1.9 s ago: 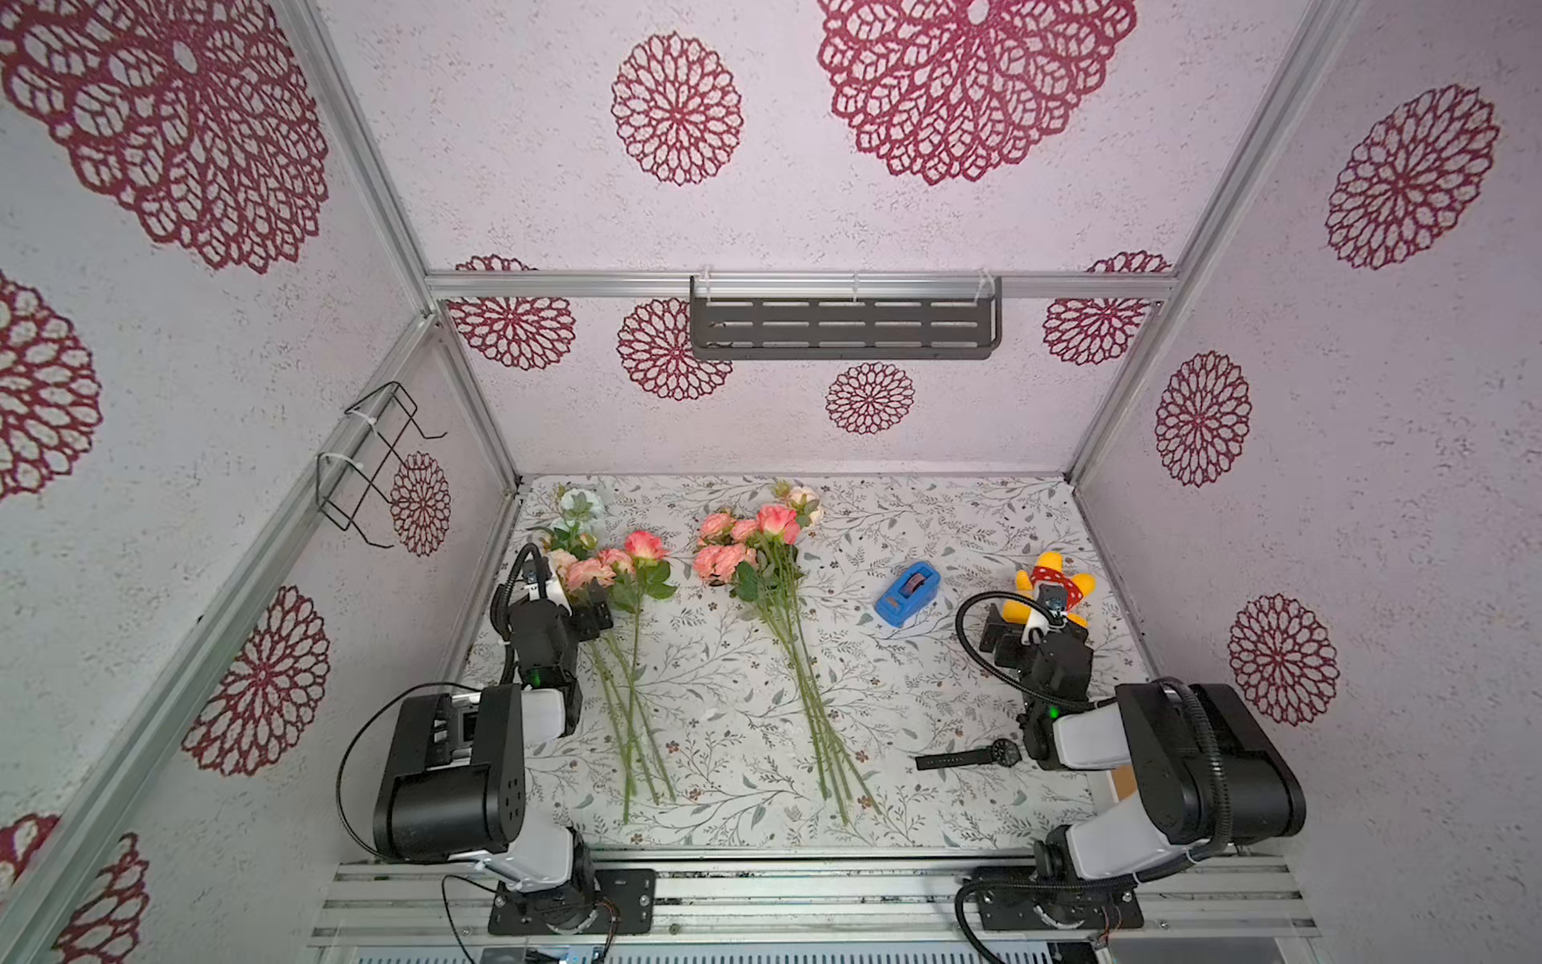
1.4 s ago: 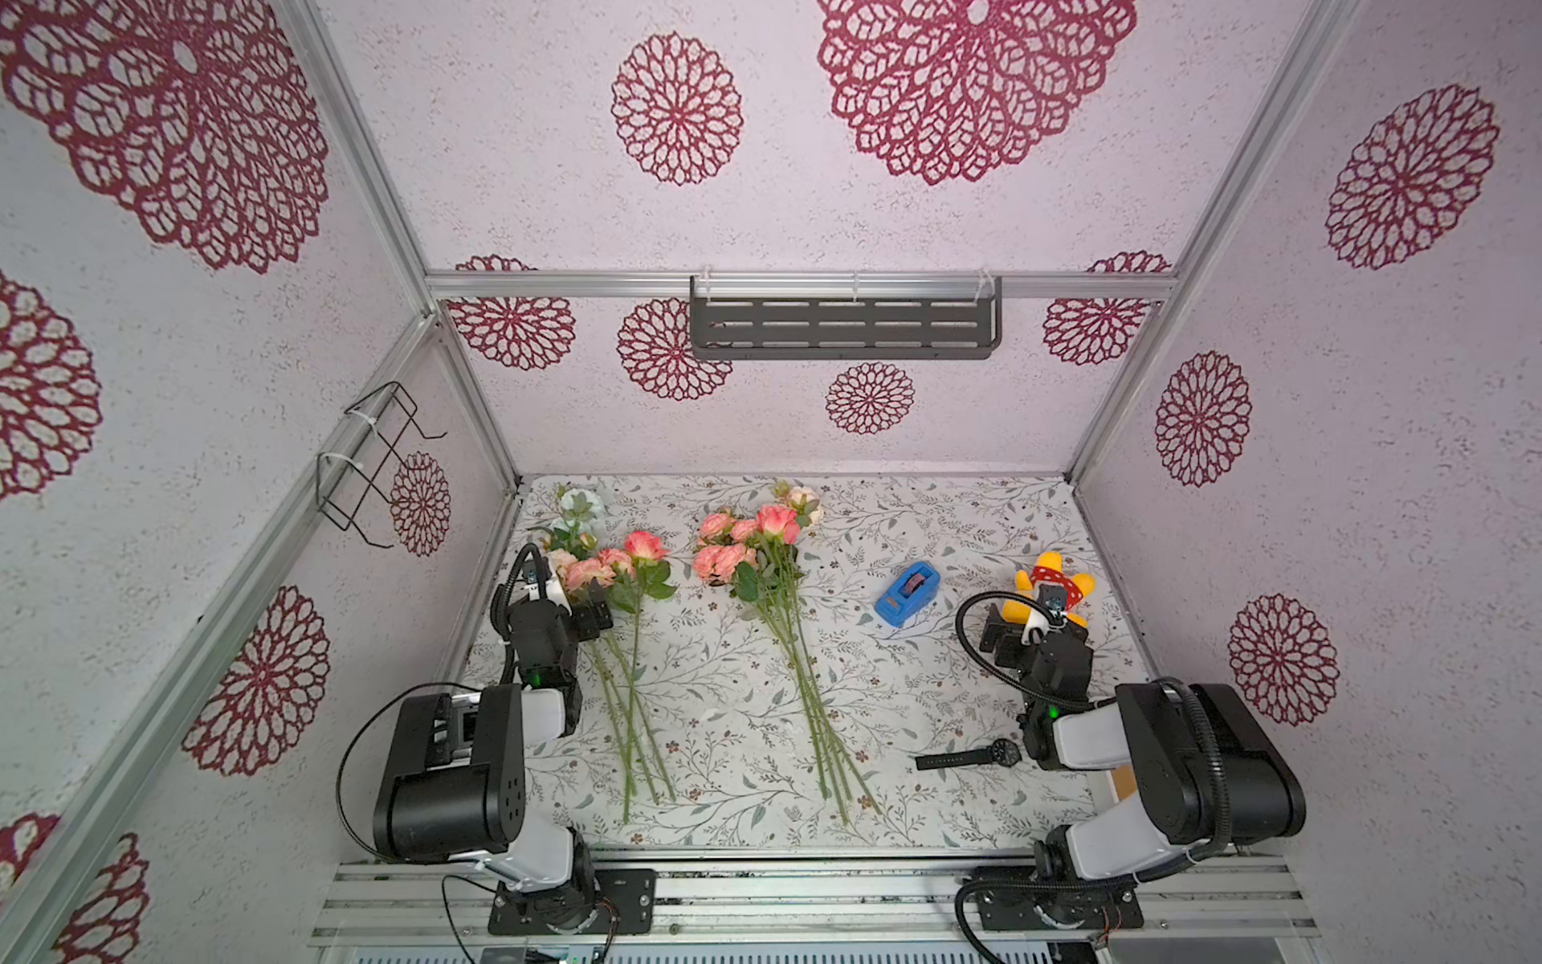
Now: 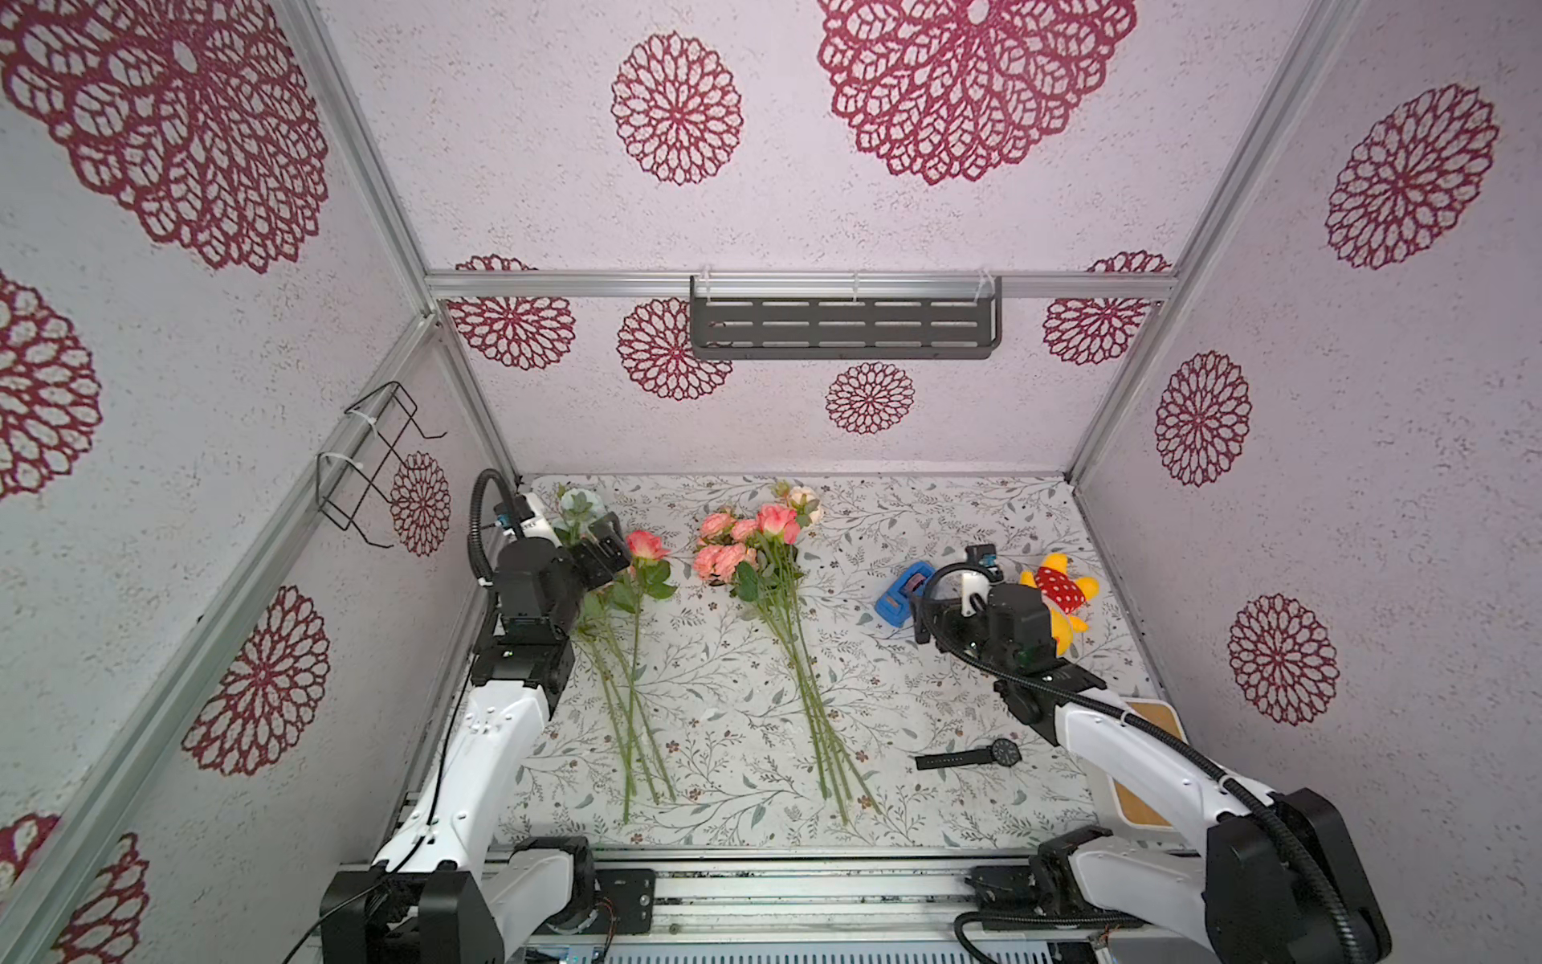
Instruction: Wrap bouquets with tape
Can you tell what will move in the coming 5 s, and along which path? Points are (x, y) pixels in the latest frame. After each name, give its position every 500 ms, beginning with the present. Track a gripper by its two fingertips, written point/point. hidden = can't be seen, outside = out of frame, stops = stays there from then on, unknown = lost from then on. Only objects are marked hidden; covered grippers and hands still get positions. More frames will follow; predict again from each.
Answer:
robot's left gripper: (563, 545)/(614, 518) (681, 603)/(725, 573) (684, 606)/(727, 573) (687, 605)/(729, 572) (692, 610)/(733, 577) (695, 606)/(736, 573) (699, 599)/(739, 567) (706, 557)/(751, 531) (792, 502)/(839, 499) (854, 566)/(885, 567) (873, 570)/(896, 572)
robot's right gripper: (911, 599)/(969, 593) (792, 640)/(843, 618) (782, 655)/(814, 638) (807, 638)/(811, 636) (809, 638)/(812, 635) (833, 661)/(836, 658) (837, 663)/(843, 657) (832, 649)/(853, 632) (916, 587)/(960, 589) (935, 576)/(956, 582) (927, 568)/(943, 572)

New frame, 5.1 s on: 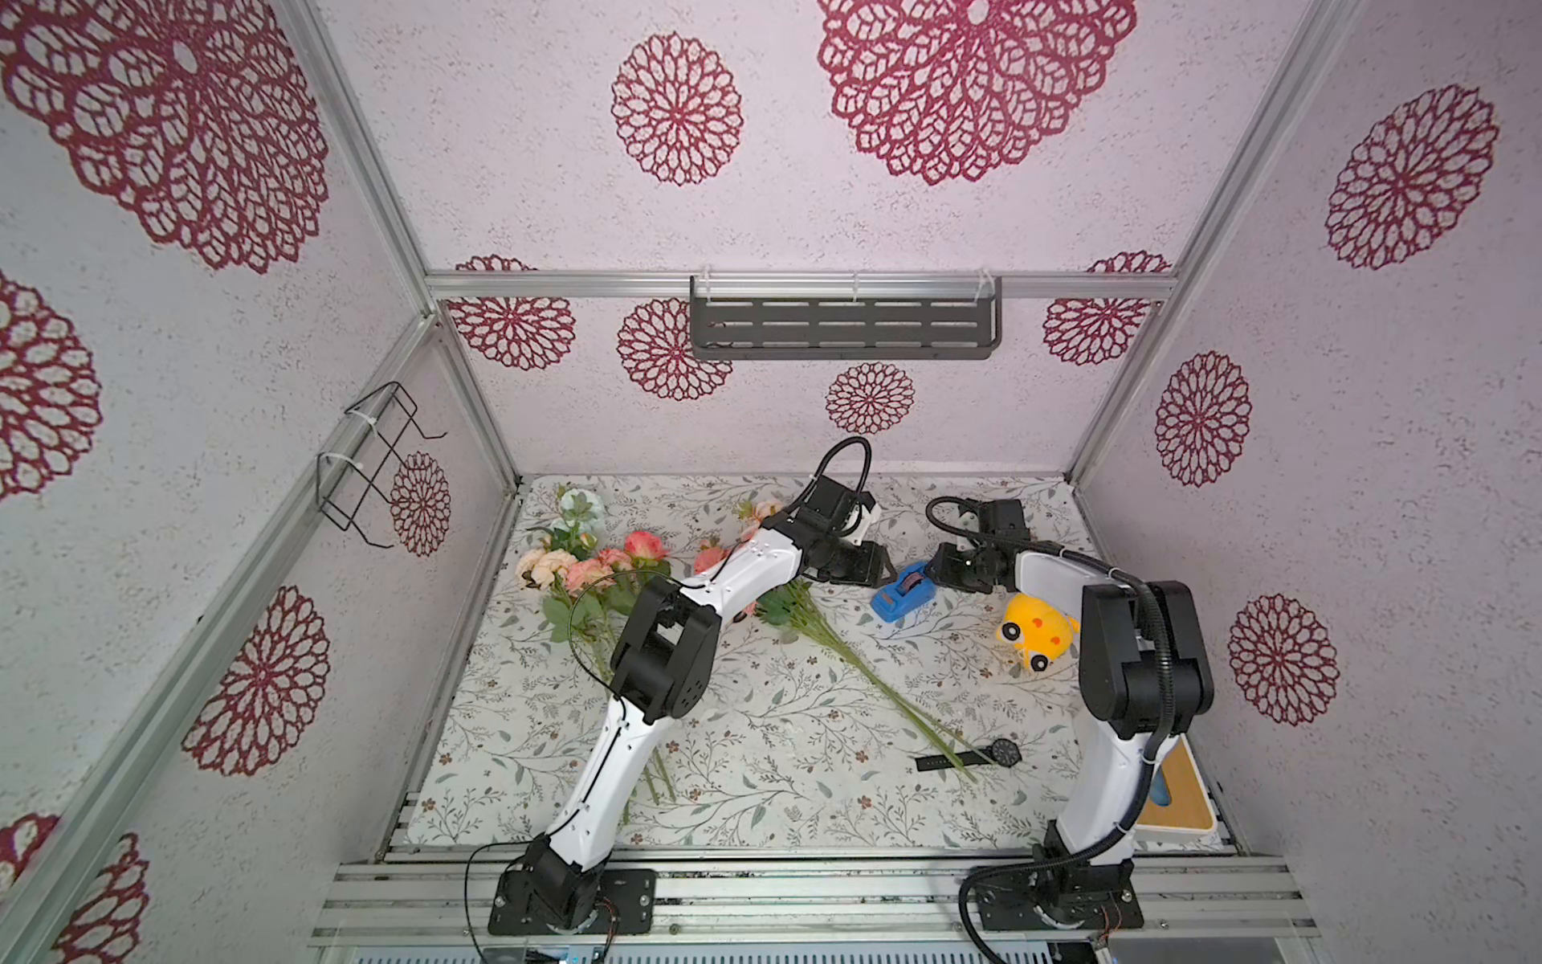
blue tape dispenser: (903, 593) (891, 595) (879, 598) (879, 600) (877, 607) (877, 607) (876, 608) (875, 610) (873, 609) stops
robot's left gripper: (872, 575)/(896, 577) (854, 591)/(878, 593) (865, 576)/(888, 575) (866, 591)/(887, 590) (877, 604)/(897, 602) (874, 584)/(897, 584) (867, 609)/(887, 611) (858, 603)/(880, 606) (856, 604)/(877, 608) (848, 601)/(874, 605) (840, 595)/(865, 599)
robot's right gripper: (926, 570)/(939, 574) (919, 570)/(929, 571) (901, 575)/(910, 575) (899, 579)/(907, 579) (897, 585)/(906, 585) (897, 586)/(906, 586) (894, 590)/(907, 590) (888, 605)/(904, 607) stops

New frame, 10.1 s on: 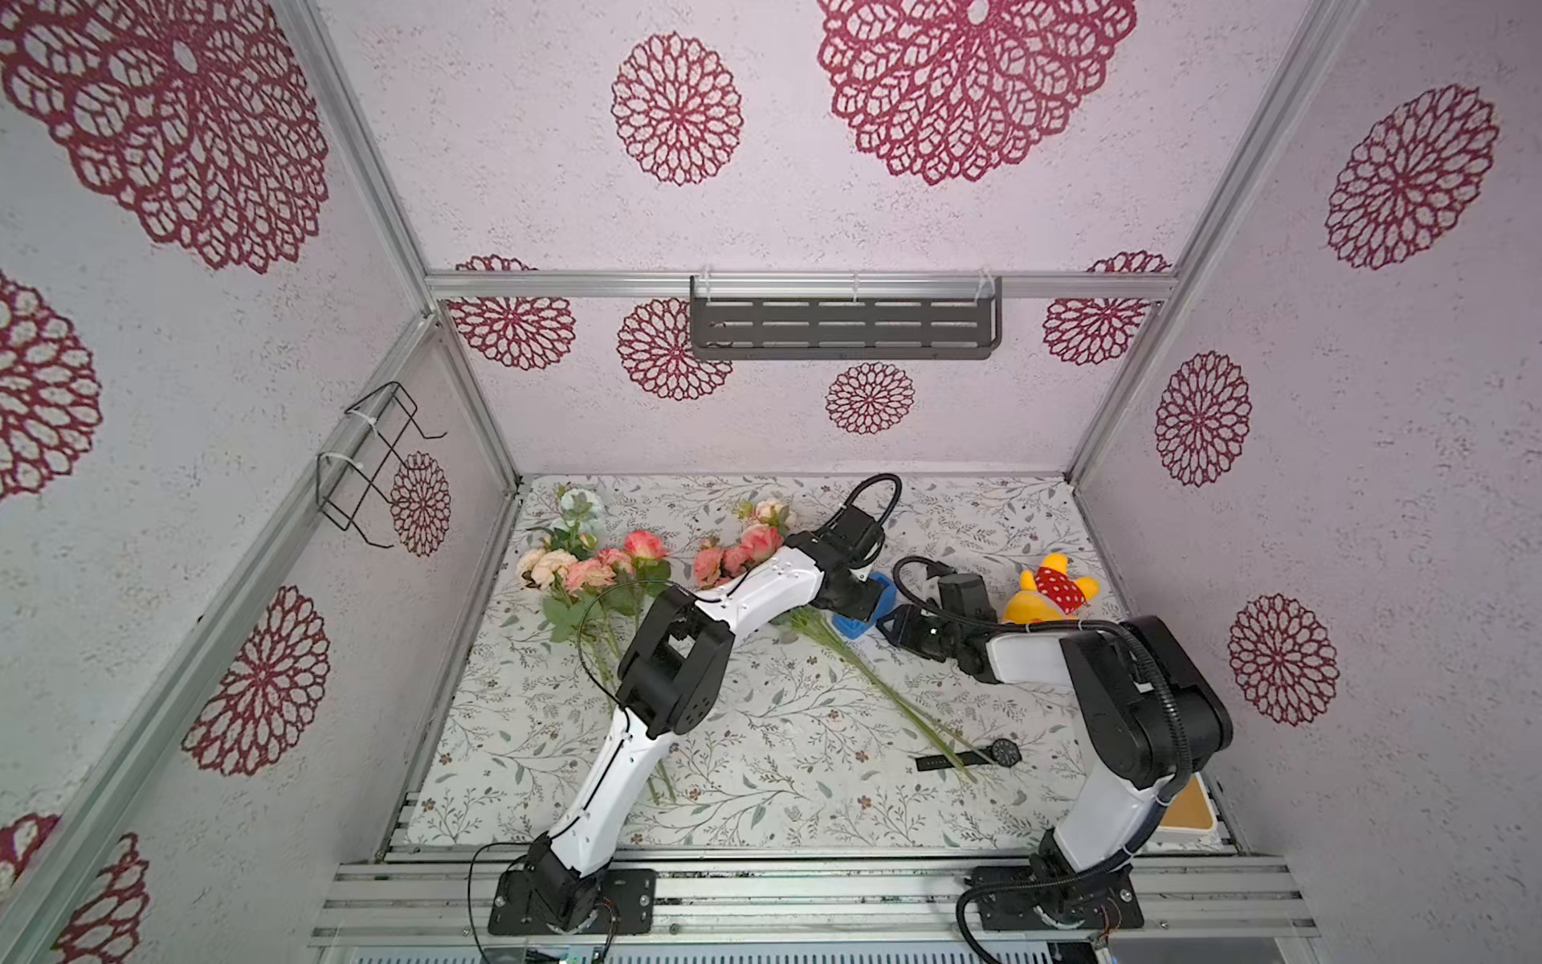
robot's right gripper: (876, 624)/(891, 631) (866, 625)/(880, 633) (861, 616)/(878, 628) (854, 609)/(874, 625) (852, 604)/(874, 623) (853, 603)/(874, 624) (858, 604)/(876, 625) (872, 609)/(892, 630) (902, 619)/(922, 640) stops

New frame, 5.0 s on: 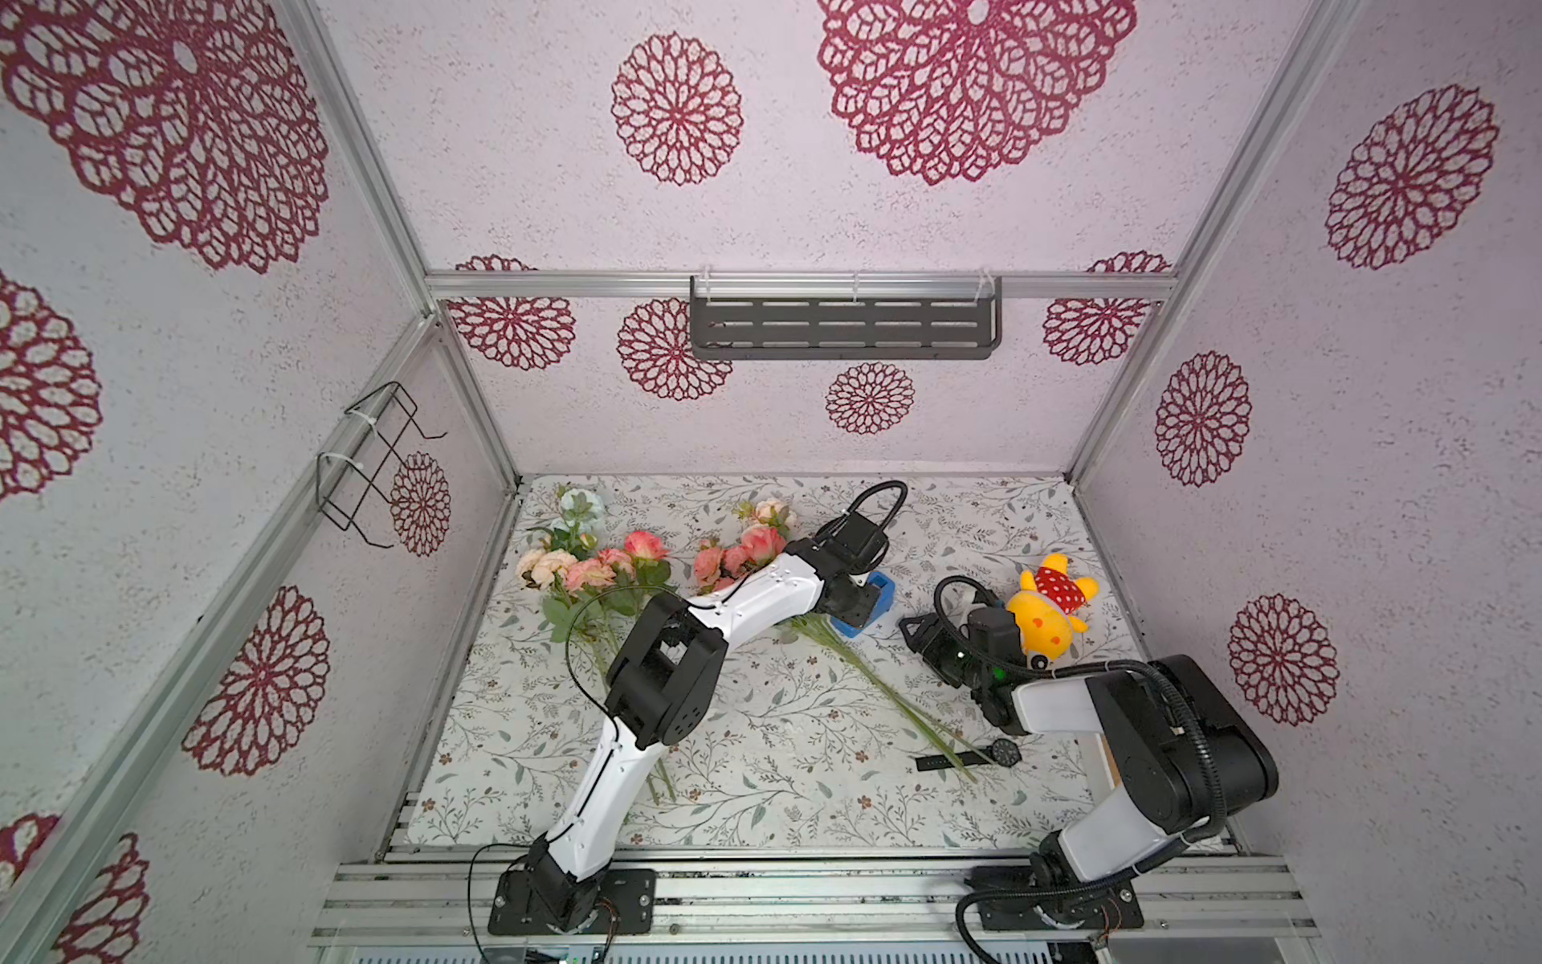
robot's left gripper: (844, 601)/(863, 610) (845, 602)/(860, 610) (853, 604)/(854, 605) (853, 605)/(854, 605) (853, 594)/(854, 594) (845, 619)/(846, 619) (838, 648)/(839, 649) (831, 661)/(832, 662) (818, 670)/(833, 680) (797, 651)/(846, 681) (767, 617)/(826, 622)
robot's right gripper: (902, 623)/(922, 644) (901, 624)/(920, 645) (894, 615)/(914, 635) (883, 583)/(904, 602) (884, 584)/(904, 601) (882, 586)/(902, 602) (882, 586)/(902, 602) (881, 587)/(901, 604) (882, 591)/(902, 608) (879, 600)/(905, 617) (880, 607)/(918, 616)

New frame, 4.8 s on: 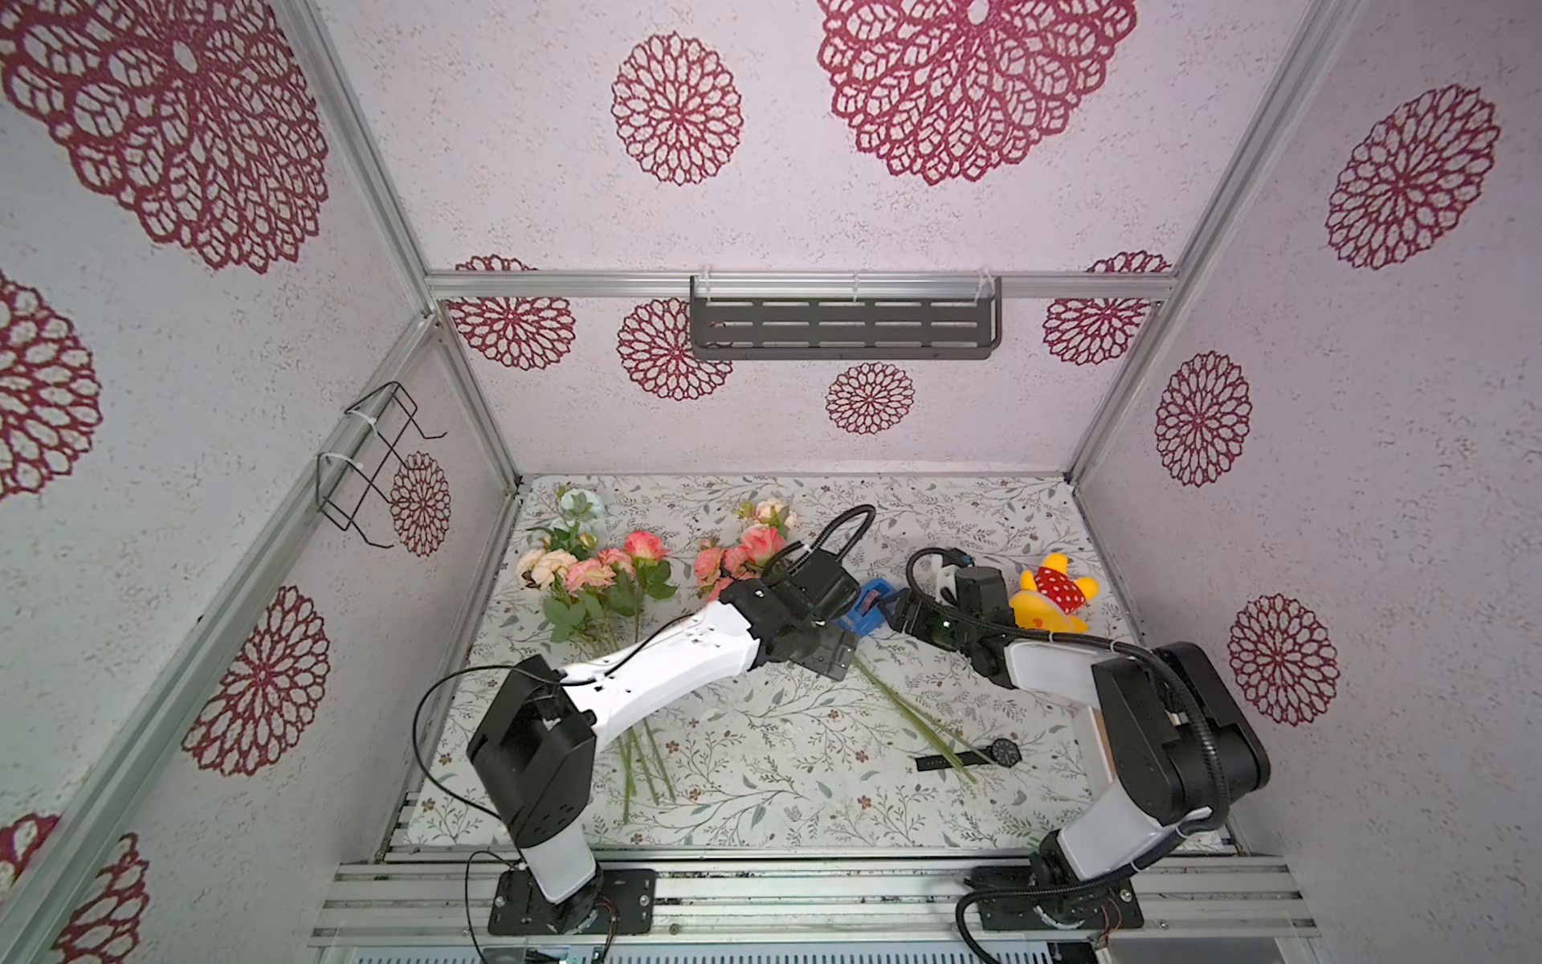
robot's left gripper: (783, 629)/(841, 652) (774, 618)/(821, 594) (780, 616)/(822, 584) (781, 615)/(823, 583) (783, 614)/(824, 581) (786, 613)/(826, 580) (786, 622)/(818, 583) (799, 634)/(822, 589) (824, 630)/(838, 596) (832, 613)/(835, 609) (831, 612)/(833, 608)
robot's right gripper: (880, 604)/(912, 618) (843, 628)/(880, 626) (829, 640)/(859, 635) (826, 647)/(854, 638) (824, 663)/(850, 653) (832, 659)/(852, 651) (839, 658)/(843, 656) (837, 653)/(841, 652) (830, 643)/(834, 642) (830, 644)/(834, 642) (836, 658)/(859, 650)

